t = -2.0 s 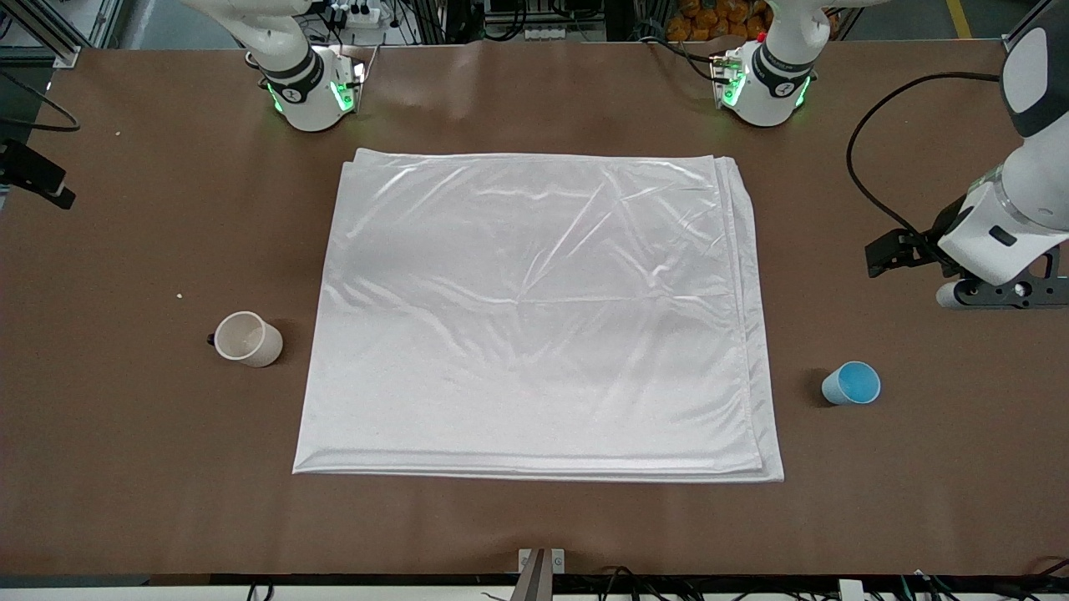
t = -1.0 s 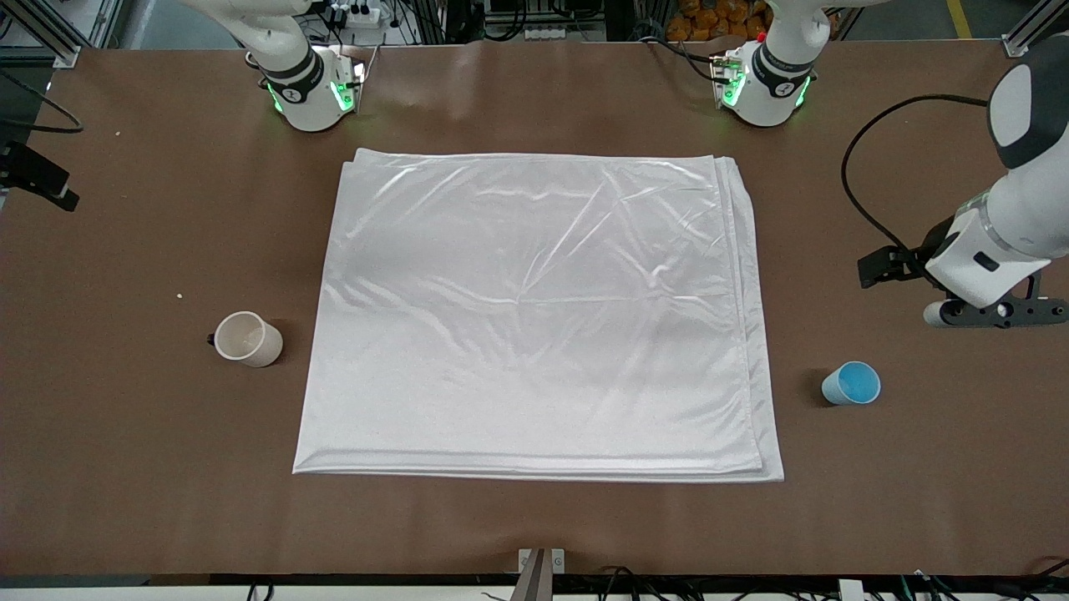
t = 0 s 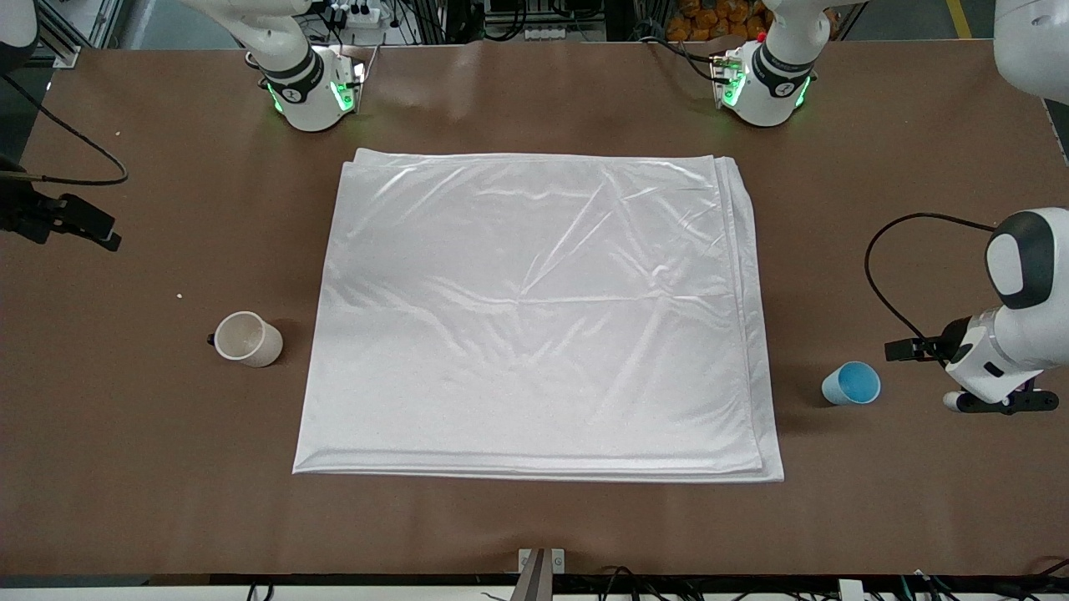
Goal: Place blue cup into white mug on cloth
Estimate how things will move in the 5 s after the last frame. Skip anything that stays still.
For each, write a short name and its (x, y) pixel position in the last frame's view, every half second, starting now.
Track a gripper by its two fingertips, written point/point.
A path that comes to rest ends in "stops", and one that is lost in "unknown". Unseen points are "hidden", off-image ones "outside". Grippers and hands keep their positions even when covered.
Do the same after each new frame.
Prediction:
blue cup: (850, 384) (850, 384) (850, 384) (850, 384) (860, 392) (852, 391) (832, 386) (782, 379) (740, 371) (711, 363) (697, 357)
robot's left gripper: (890, 356)/(944, 354) (870, 382)/(920, 380) (860, 385)/(909, 383) (864, 388)/(890, 387) (880, 391)/(882, 391) (897, 392)/(899, 392) (854, 384)/(855, 384) (802, 375)/(804, 374) (759, 366)/(761, 365) (727, 357)/(729, 356) (714, 352)/(716, 351)
robot's right gripper: (49, 237)/(115, 244) (77, 263)/(140, 263) (83, 287)/(143, 275) (99, 312)/(152, 286) (135, 327)/(175, 291) (163, 347)/(193, 306) (173, 361)/(195, 317) (182, 366)/(197, 322) (197, 365)/(210, 323) (204, 363)/(216, 322) (212, 350)/(215, 340)

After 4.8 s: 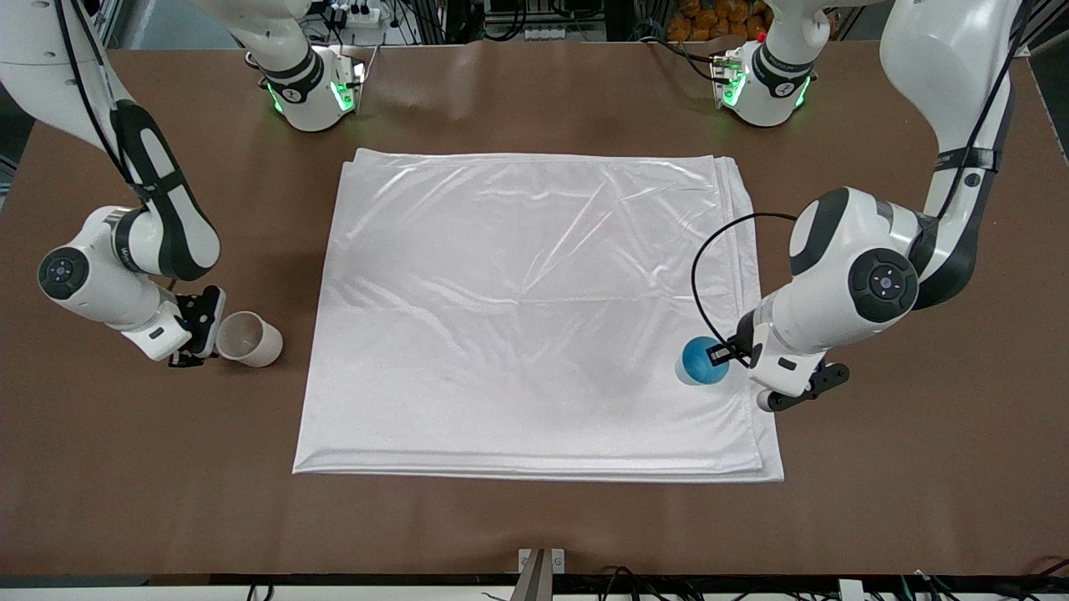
blue cup: (703, 361) (688, 352) (685, 349) (671, 344) (658, 339) (644, 332) (638, 329) (628, 322) (612, 313) (594, 302) (570, 287)
white mug: (247, 339) (244, 342) (267, 344) (352, 331) (437, 317) (497, 301) (523, 294) (528, 294) (524, 296) stops
robot's left gripper: (720, 354)/(722, 354) (705, 346)/(707, 345) (701, 342)/(703, 342) (690, 337)/(691, 337) (675, 331)/(677, 330) (658, 323)/(660, 322) (658, 322)/(659, 322) (644, 314)/(646, 313) (631, 306)/(633, 306) (614, 295)/(616, 295) (588, 278)/(590, 278)
robot's right gripper: (210, 356)/(216, 332) (209, 351)/(211, 342) (231, 355)/(234, 346) (310, 351)/(313, 342) (398, 327)/(400, 317) (464, 303)/(466, 294) (484, 297)/(487, 289) (487, 296)/(490, 288) (483, 305)/(487, 288) (462, 331)/(477, 292) (393, 315)/(419, 271)

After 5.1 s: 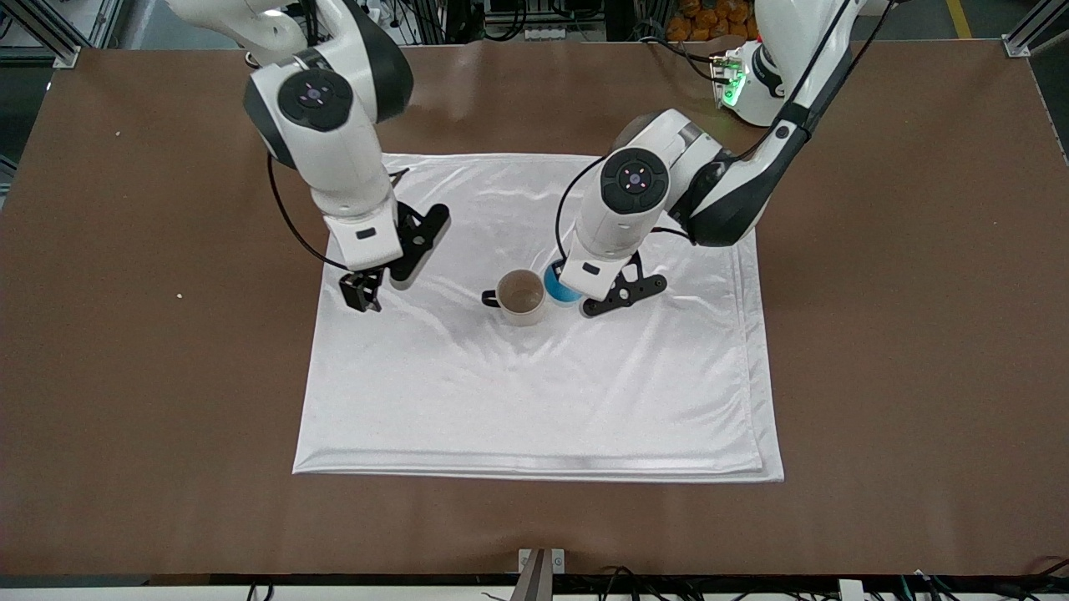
blue cup: (565, 284) (546, 279) (528, 281) (520, 287) stops
robot's left gripper: (583, 275)/(585, 275) (566, 271)/(568, 270) (544, 270)/(546, 269) (535, 279)/(537, 279) (536, 282)/(537, 282) (539, 288)/(542, 287) (524, 296)/(559, 288) (595, 355)/(643, 342) (763, 403)/(815, 391) (837, 404)/(892, 390) (924, 358)/(989, 354)
robot's right gripper: (374, 307)/(404, 263) (287, 284)/(331, 241) (223, 262)/(279, 222) (154, 256)/(221, 219) (110, 270)/(183, 236) (88, 273)/(162, 241) (50, 253)/(129, 235) (48, 233)/(120, 232) (38, 230)/(108, 234) (43, 222)/(111, 228) (43, 222)/(112, 228)

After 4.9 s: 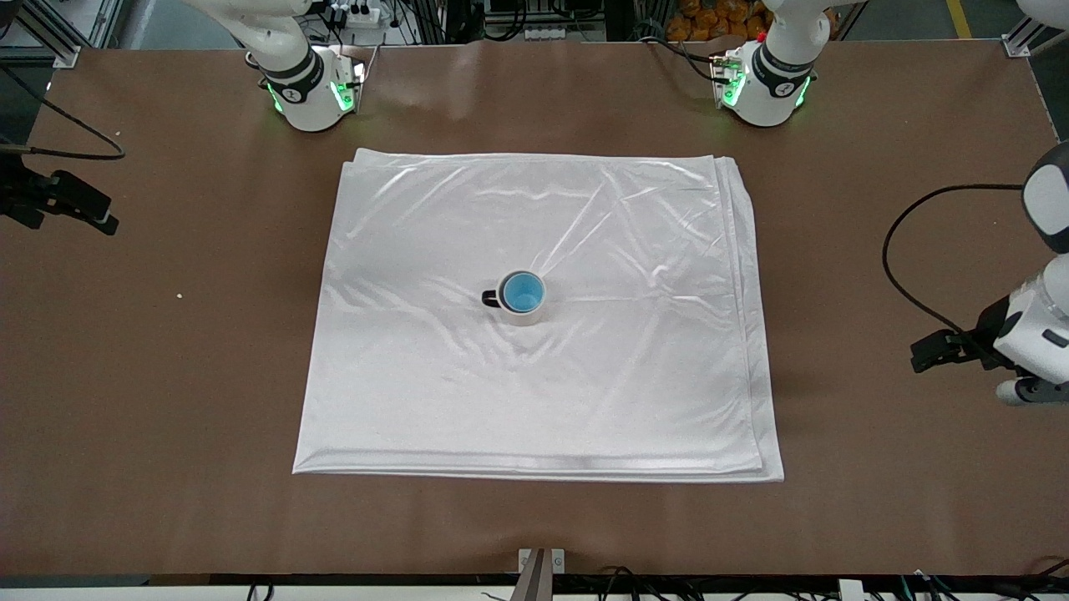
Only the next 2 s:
robot's left gripper: (917, 368)/(980, 364) (921, 294)/(990, 291) (900, 232)/(971, 232) (891, 231)/(960, 232) (889, 227)/(957, 229)

